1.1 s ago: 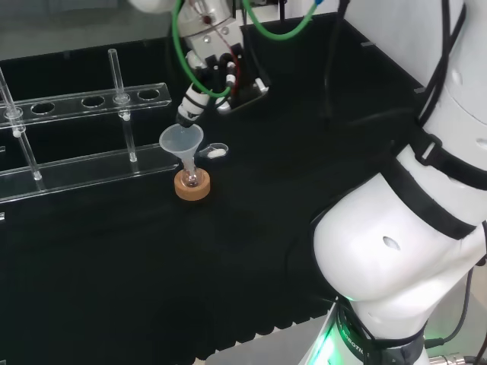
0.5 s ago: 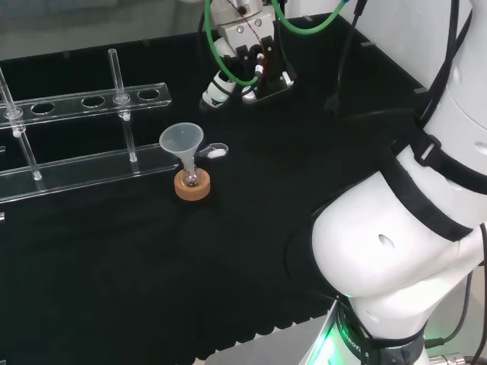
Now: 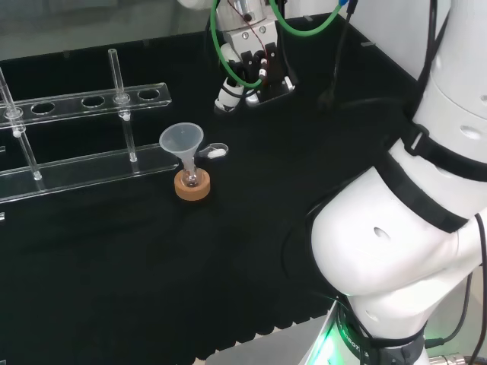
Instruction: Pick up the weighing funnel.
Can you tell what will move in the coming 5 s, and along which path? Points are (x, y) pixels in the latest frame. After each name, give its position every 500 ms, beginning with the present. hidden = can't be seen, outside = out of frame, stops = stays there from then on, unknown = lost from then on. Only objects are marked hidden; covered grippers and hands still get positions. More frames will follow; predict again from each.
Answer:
robot's hand: (230, 87) (235, 94) (229, 114) (215, 122) (215, 124) (217, 129) (218, 135) (220, 142) (216, 143) stops

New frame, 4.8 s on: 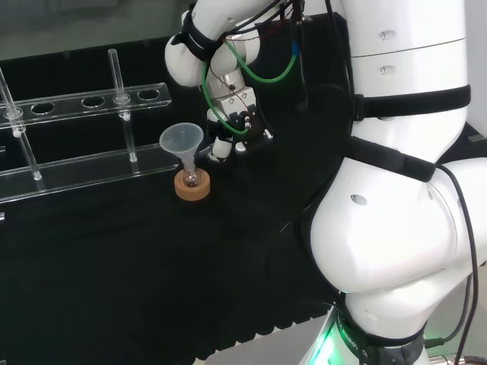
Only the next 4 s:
clear glass weighing funnel with white powder: (214, 151) (214, 151) (213, 151) (213, 152) (214, 149) (220, 140) (228, 129) (236, 119) (243, 114)
robot's hand: (215, 146) (215, 148) (216, 149) (215, 150) (220, 152) (226, 140) (236, 127) (247, 118) (256, 113)

